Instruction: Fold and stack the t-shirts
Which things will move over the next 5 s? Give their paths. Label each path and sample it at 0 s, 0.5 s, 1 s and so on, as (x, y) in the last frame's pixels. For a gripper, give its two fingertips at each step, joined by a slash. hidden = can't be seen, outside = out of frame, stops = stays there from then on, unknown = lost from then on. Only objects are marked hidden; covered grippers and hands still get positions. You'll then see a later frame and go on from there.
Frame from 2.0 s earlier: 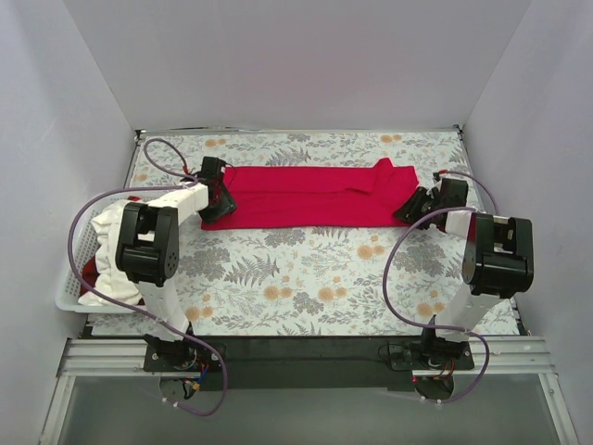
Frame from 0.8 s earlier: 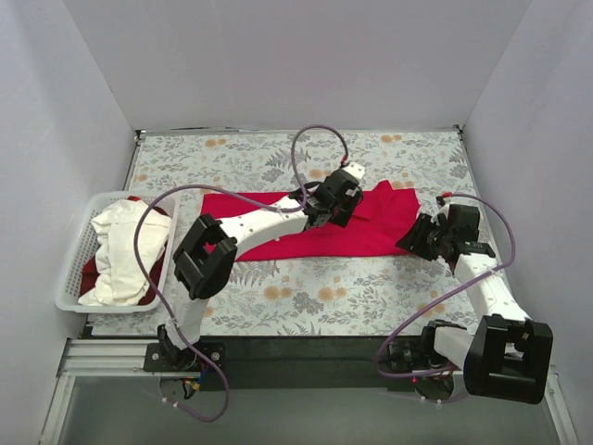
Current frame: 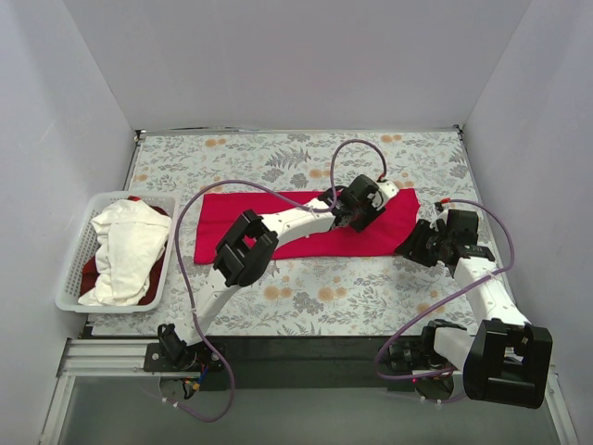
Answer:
robot's left gripper: (359, 215)/(366, 224) (365, 214)/(369, 220) (367, 216)/(368, 218) (363, 217)/(365, 219) (365, 213)/(366, 214) (365, 214)/(366, 216) (364, 217)/(365, 218) (360, 213)/(361, 214) (351, 209)/(352, 210) (350, 209)/(351, 210) (350, 217)/(352, 219)
robot's right gripper: (396, 250)/(404, 254) (395, 251)/(404, 255) (397, 250)/(405, 255) (405, 210)/(413, 215) (397, 186)/(403, 191) (390, 180)/(395, 185) (388, 182)/(392, 186) (391, 181)/(391, 181) (390, 175)/(390, 175) (393, 179)/(393, 179) (399, 191)/(399, 191)

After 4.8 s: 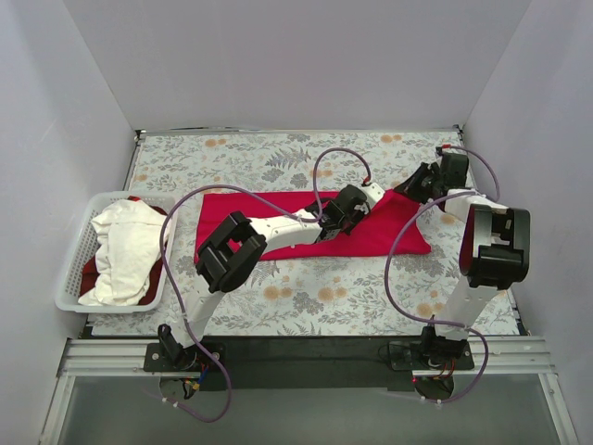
red t-shirt: (309, 224) (309, 224) (309, 224) (309, 224) (309, 224) (309, 224) (307, 224) (307, 228) (320, 241) (320, 235) (322, 228)
robot's left gripper: (349, 217)/(350, 219) (353, 221)/(355, 222) (352, 227)/(357, 232) (352, 218)/(358, 221) (335, 221)/(342, 222) (282, 190)/(294, 191) (263, 209)/(273, 209) (282, 252)/(292, 249) (277, 253)/(292, 247) (236, 227)/(266, 221) (246, 241)/(275, 237)
robot's right gripper: (396, 189)/(396, 189) (402, 199)/(402, 199) (403, 207)/(406, 208) (399, 194)/(403, 196) (394, 209)/(398, 212) (390, 223)/(396, 227) (386, 225)/(392, 228) (371, 168)/(376, 171) (365, 172)/(371, 174) (343, 184)/(348, 187) (345, 162)/(350, 165)

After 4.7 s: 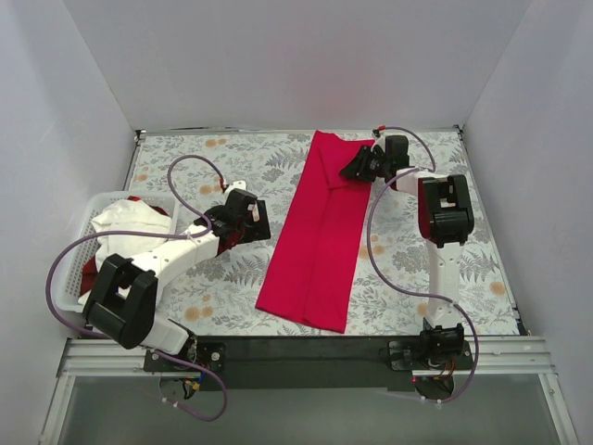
robot's left gripper: (235, 235)/(266, 231) (252, 254)/(280, 250) (253, 292)/(275, 289) (254, 299)/(271, 296) (253, 303)/(268, 300) (252, 304)/(266, 302) (253, 304)/(266, 302) (255, 301)/(268, 299) (256, 302)/(265, 300) (266, 309)/(268, 309) (285, 303)/(287, 303)
robot's right gripper: (341, 172)/(347, 175) (355, 169)/(362, 171) (355, 270)/(364, 271) (351, 307)/(360, 309) (344, 311)/(353, 313) (343, 316)/(350, 318) (348, 319)/(349, 319) (348, 320)/(348, 320) (348, 320)/(348, 320) (352, 323)/(352, 323) (361, 303)/(361, 303)

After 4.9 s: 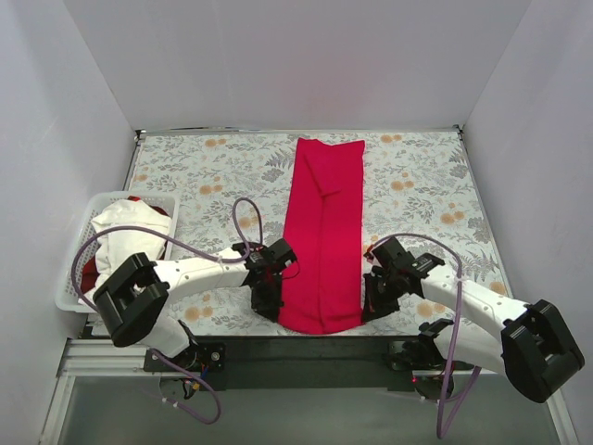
red t-shirt: (324, 235) (325, 210) (325, 200) (325, 199) (324, 198) (324, 198) (324, 198) (323, 201) (315, 213) (311, 219) (310, 220)
robot's left gripper: (275, 319)/(278, 319) (285, 236)/(288, 236) (285, 204)/(288, 204) (284, 200)/(286, 200) (286, 203)/(288, 202) (278, 202)/(289, 199) (295, 237)/(300, 236) (293, 239)/(299, 238) (285, 257)/(291, 256) (278, 258)/(285, 257) (285, 215)/(290, 213)
robot's right gripper: (363, 319)/(363, 319) (366, 234)/(366, 234) (369, 213)/(369, 213) (365, 205)/(365, 205) (366, 210)/(366, 210) (362, 193)/(367, 194) (337, 213)/(337, 213) (339, 202)/(339, 202) (327, 197)/(328, 196) (312, 212)/(313, 212) (336, 206)/(337, 206)

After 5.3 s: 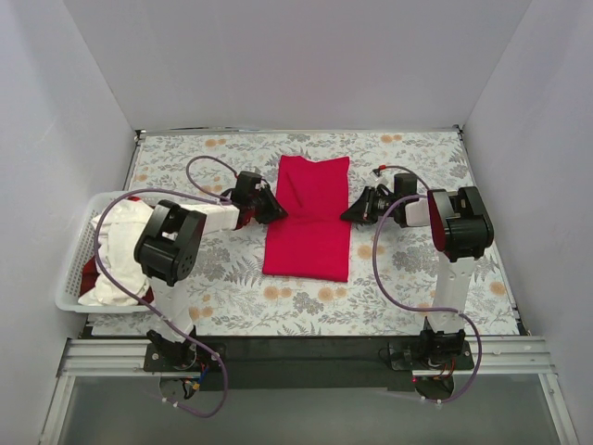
robot's left gripper: (283, 215)/(286, 213) (279, 230)/(285, 228) (277, 271)/(280, 269) (262, 273)/(268, 269) (254, 273)/(260, 269) (259, 273)/(265, 270) (263, 276)/(268, 274) (248, 279)/(262, 271) (250, 280)/(270, 276) (255, 284)/(268, 282) (257, 284)/(268, 283)
robot's right gripper: (341, 216)/(342, 216) (333, 232)/(333, 232) (332, 281)/(332, 281) (320, 274)/(320, 274) (289, 281)/(289, 281) (291, 276)/(291, 276) (320, 282)/(320, 282) (329, 272)/(330, 272) (346, 279)/(362, 277) (349, 282)/(366, 280) (345, 290)/(361, 287)

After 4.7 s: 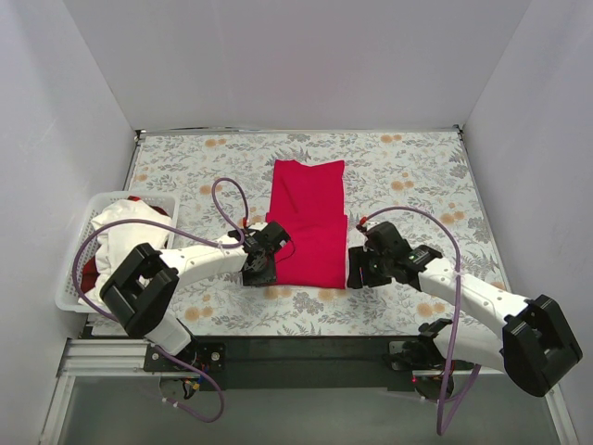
red t-shirt: (306, 224) (306, 224) (308, 224) (308, 227) (309, 227) (309, 235) (311, 266) (311, 280) (312, 260) (310, 250) (309, 246)
robot's left gripper: (256, 284)/(268, 283) (261, 283)/(267, 282) (273, 286)/(275, 286) (279, 292)/(282, 292) (280, 293)/(282, 293) (279, 293)/(282, 293) (281, 299)/(283, 298) (273, 350)/(276, 350) (272, 276)/(275, 275) (265, 245)/(268, 244) (263, 230)/(266, 229)
robot's right gripper: (348, 284)/(364, 281) (342, 294)/(357, 290) (337, 289)/(352, 285) (346, 283)/(359, 280) (351, 284)/(359, 282) (350, 285)/(358, 284) (351, 288)/(351, 288) (364, 333)/(364, 333) (352, 257)/(352, 257) (348, 231)/(348, 231) (341, 212)/(341, 212)

